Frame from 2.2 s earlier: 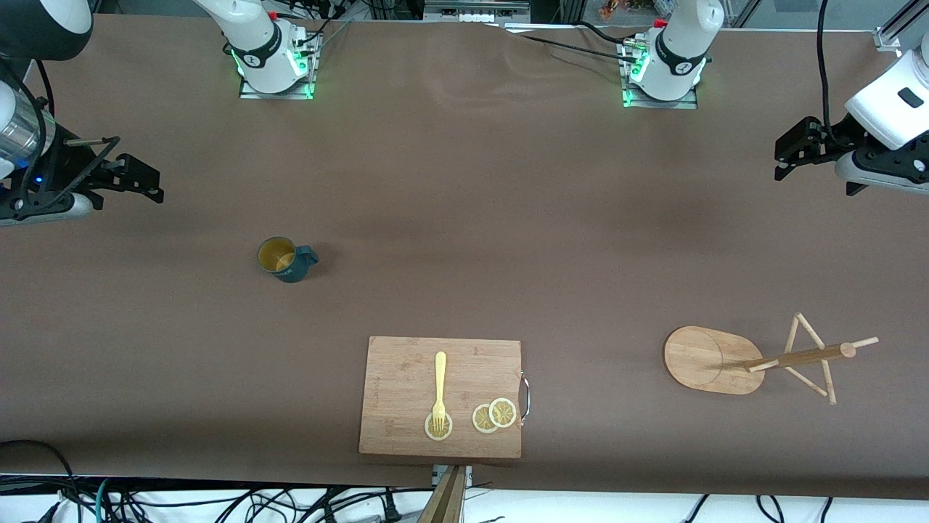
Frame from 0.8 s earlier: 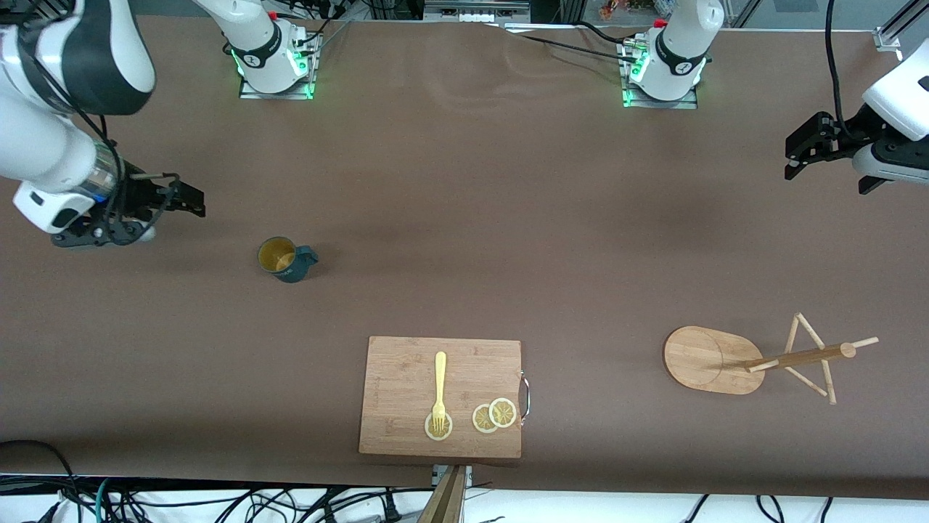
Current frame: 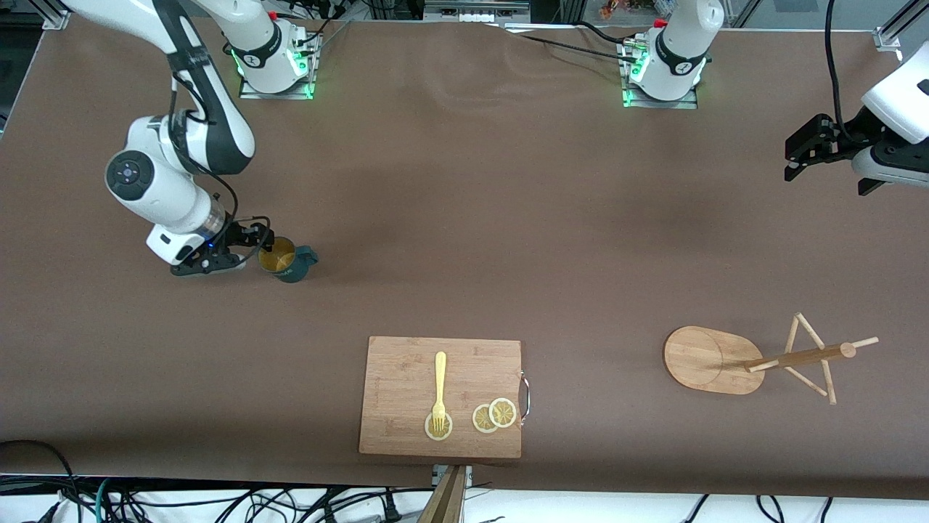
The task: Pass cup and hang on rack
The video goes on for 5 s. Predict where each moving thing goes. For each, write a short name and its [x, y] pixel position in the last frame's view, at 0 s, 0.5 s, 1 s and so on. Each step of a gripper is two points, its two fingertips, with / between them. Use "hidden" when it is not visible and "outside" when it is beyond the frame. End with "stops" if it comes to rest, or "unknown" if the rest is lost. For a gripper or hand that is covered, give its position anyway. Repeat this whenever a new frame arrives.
teal mug with yellow interior: [286, 260] [296, 262] [360, 256] [452, 247] [518, 239] [522, 235] stops
robot's left gripper: [788, 175]/[856, 188] [788, 176]/[856, 188] [788, 176]/[856, 188] [788, 176]/[855, 189] [787, 176]/[855, 189] [780, 184]/[845, 197] [775, 185]/[838, 199] [720, 183]/[773, 202] [648, 189]/[686, 212] [605, 228]/[618, 259] [575, 203]/[580, 241]
robot's right gripper: [229, 253]/[267, 247] [263, 263]/[280, 261] [314, 264]/[316, 264] [429, 251]/[430, 251] [504, 230]/[506, 230] [504, 230]/[514, 231] [456, 237]/[497, 241] [338, 251]/[386, 258] [187, 215]/[240, 216] [154, 183]/[204, 183] [135, 190]/[187, 191]

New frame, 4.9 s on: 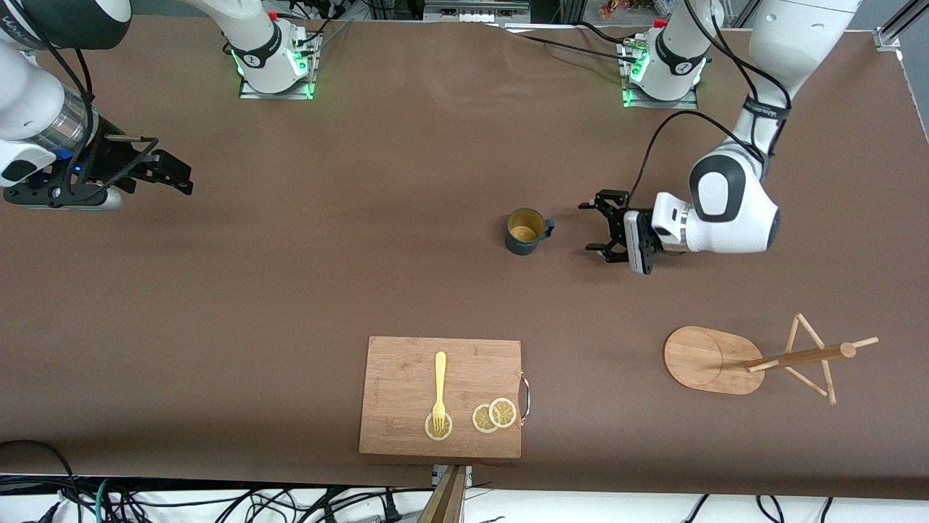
teal mug with yellow interior: [527, 231] [527, 231] [527, 231] [553, 231] [581, 230] [623, 232] [697, 243] [747, 254] [776, 279] [788, 304] [787, 319]
robot's left gripper: [580, 208]/[586, 246] [561, 205]/[564, 243] [542, 211]/[544, 239] [540, 228]/[541, 237] [567, 224]/[567, 233] [641, 220]/[640, 229] [721, 224]/[719, 232] [775, 238]/[770, 241] [803, 265]/[797, 265] [820, 292]/[813, 290] [817, 309]/[810, 307]

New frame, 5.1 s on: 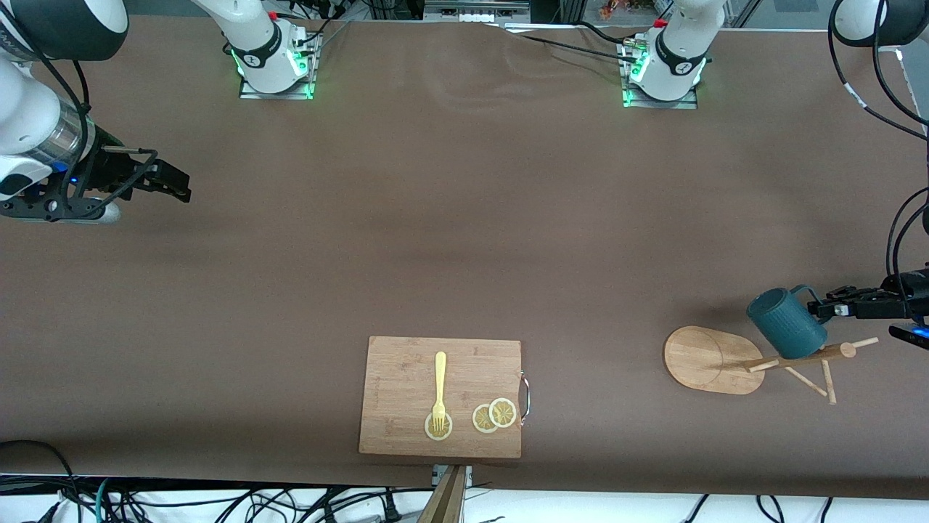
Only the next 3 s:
robot's left gripper: [816, 311]/[809, 308] [816, 312]/[808, 309] [810, 298]/[801, 290] [808, 268]/[835, 270] [754, 234]/[802, 244] [694, 259]/[745, 267] [738, 240]/[796, 246]

